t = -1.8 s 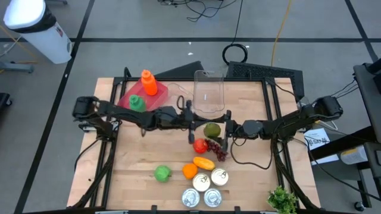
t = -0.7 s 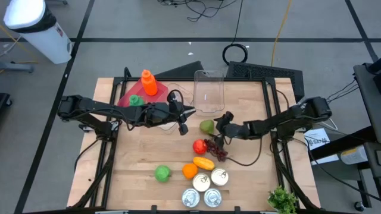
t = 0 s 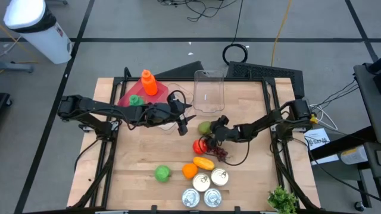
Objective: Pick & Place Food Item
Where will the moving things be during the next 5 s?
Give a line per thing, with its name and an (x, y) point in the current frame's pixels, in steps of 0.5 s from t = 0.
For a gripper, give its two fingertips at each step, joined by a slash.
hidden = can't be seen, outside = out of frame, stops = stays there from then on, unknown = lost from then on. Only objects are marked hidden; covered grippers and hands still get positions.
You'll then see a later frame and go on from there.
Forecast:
green pear: (205, 128) (205, 127) (205, 126) (204, 125) (205, 124) (205, 122) (202, 121) (199, 120) (196, 118) (195, 121) (196, 125)
robot's left gripper: (192, 106)/(196, 115) (195, 114)/(198, 123) (200, 117)/(202, 133) (205, 125)/(204, 141) (205, 128)/(205, 141) (204, 114)/(205, 128) (198, 109)/(195, 121) (197, 110)/(192, 122) (198, 114)/(192, 126) (197, 117)/(190, 129) (199, 120)/(192, 132)
robot's right gripper: (203, 134)/(209, 124) (203, 132)/(207, 122) (203, 132)/(206, 121) (202, 138)/(203, 126) (201, 139)/(203, 126) (216, 133)/(218, 121) (213, 126)/(216, 113) (198, 129)/(201, 114) (197, 126)/(202, 112) (192, 126)/(195, 112) (194, 131)/(196, 120)

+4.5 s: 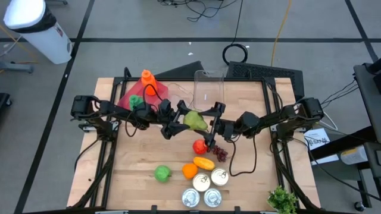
green pear: (195, 121) (196, 125) (209, 133) (209, 134) (206, 134) (204, 133) (204, 133) (204, 133) (204, 133) (208, 131) (218, 128)
robot's left gripper: (197, 117)/(190, 129) (199, 120)/(192, 132) (202, 118)/(199, 131) (207, 127)/(206, 140) (213, 131)/(212, 144) (211, 131)/(211, 140) (211, 132)/(211, 137) (213, 134)/(213, 139) (213, 135)/(213, 136) (211, 129)/(211, 129) (192, 104)/(192, 104)
robot's right gripper: (192, 126)/(195, 112) (194, 131)/(196, 120) (208, 138)/(208, 128) (208, 139)/(208, 129) (203, 138)/(203, 128) (202, 138)/(202, 129) (201, 138)/(202, 129) (202, 138)/(202, 129) (202, 138)/(202, 129) (205, 140)/(206, 125) (215, 136)/(217, 121)

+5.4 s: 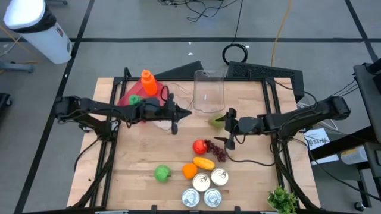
green pear: (217, 121) (212, 123) (208, 127) (206, 129) (206, 131) (203, 131) (202, 126) (210, 119) (213, 118) (217, 116) (217, 116)
robot's left gripper: (192, 113)/(192, 114) (191, 110)/(191, 113) (189, 109)/(192, 119) (189, 110)/(191, 120) (189, 110)/(191, 120) (188, 110)/(191, 120) (189, 110)/(191, 120) (193, 110)/(195, 122) (205, 108)/(206, 120) (207, 108)/(208, 120) (206, 108)/(207, 117)
robot's right gripper: (213, 136)/(215, 121) (221, 130)/(224, 116) (215, 136)/(215, 122) (214, 141)/(213, 127) (209, 136)/(207, 123) (206, 137)/(205, 124) (204, 133)/(205, 121) (215, 123)/(218, 112) (217, 124)/(220, 112) stops

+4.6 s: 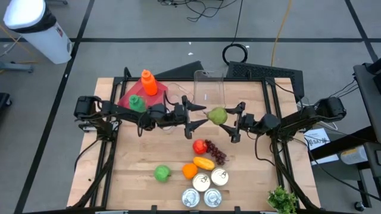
green pear: (217, 116) (218, 116) (218, 116) (218, 116) (214, 112) (201, 102) (182, 95) (174, 95) (175, 98) stops
robot's left gripper: (206, 108)/(208, 120) (206, 109)/(207, 116) (206, 110)/(207, 114) (209, 115)/(209, 115) (208, 112)/(208, 113) (193, 95)/(193, 95) (175, 86)/(175, 86) (173, 89)/(173, 90) (174, 91)/(175, 92) (172, 85)/(177, 88) (174, 87)/(179, 93)
robot's right gripper: (219, 122)/(221, 110) (219, 122)/(222, 110) (220, 123)/(222, 110) (219, 123)/(221, 110) (219, 125)/(222, 109) (218, 126)/(220, 111) (217, 126)/(219, 112) (217, 126)/(219, 112) (217, 126)/(219, 112) (216, 128)/(218, 113) (215, 152)/(217, 137)

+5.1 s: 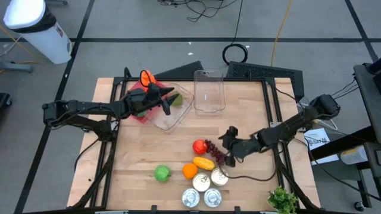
bunch of purple grapes: (215, 152) (215, 152) (217, 146) (216, 134) (218, 133) (216, 138) (213, 142) (213, 142) (202, 125) (176, 103) (165, 105)
robot's left gripper: (175, 88)/(179, 94) (179, 97)/(183, 103) (180, 100)/(184, 106) (184, 102)/(187, 110) (205, 122)/(206, 134) (211, 126)/(211, 141) (212, 134)/(209, 150) (211, 142)/(211, 144) (206, 125)/(207, 126) (175, 103)/(176, 103) (165, 104)/(166, 105)
robot's right gripper: (216, 154)/(218, 140) (216, 160)/(219, 149) (216, 149)/(216, 149) (216, 135)/(216, 135) (218, 136)/(218, 136) (213, 143)/(213, 142) (208, 146)/(208, 145) (208, 146)/(208, 144) (221, 148)/(221, 139) stops

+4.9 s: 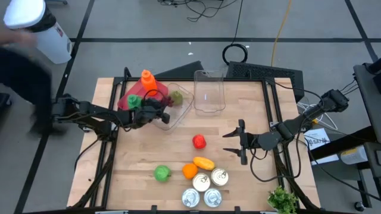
bunch of purple grapes: (165, 104) (164, 107) (165, 112) stops
red apple: (199, 141) (199, 141) (199, 141) (199, 141) (199, 141) (199, 141) (200, 142) (201, 142) (203, 143) (209, 141) (208, 130)
robot's left gripper: (166, 104)/(167, 104) (163, 104)/(166, 105) (161, 103)/(168, 107) (168, 102)/(171, 105) (174, 108)/(178, 117) (184, 128)/(185, 141) (198, 132)/(201, 145) (198, 135)/(201, 147) (202, 137)/(203, 147) (211, 133)/(211, 144) (208, 124)/(204, 135)
robot's right gripper: (223, 148)/(222, 137) (223, 148)/(222, 137) (223, 148)/(222, 137) (219, 151)/(218, 141) (203, 150)/(203, 138) (202, 148)/(203, 135) (209, 147)/(210, 132) (212, 147)/(213, 133) (213, 147)/(213, 133) (226, 137)/(229, 124) (219, 135)/(222, 121)

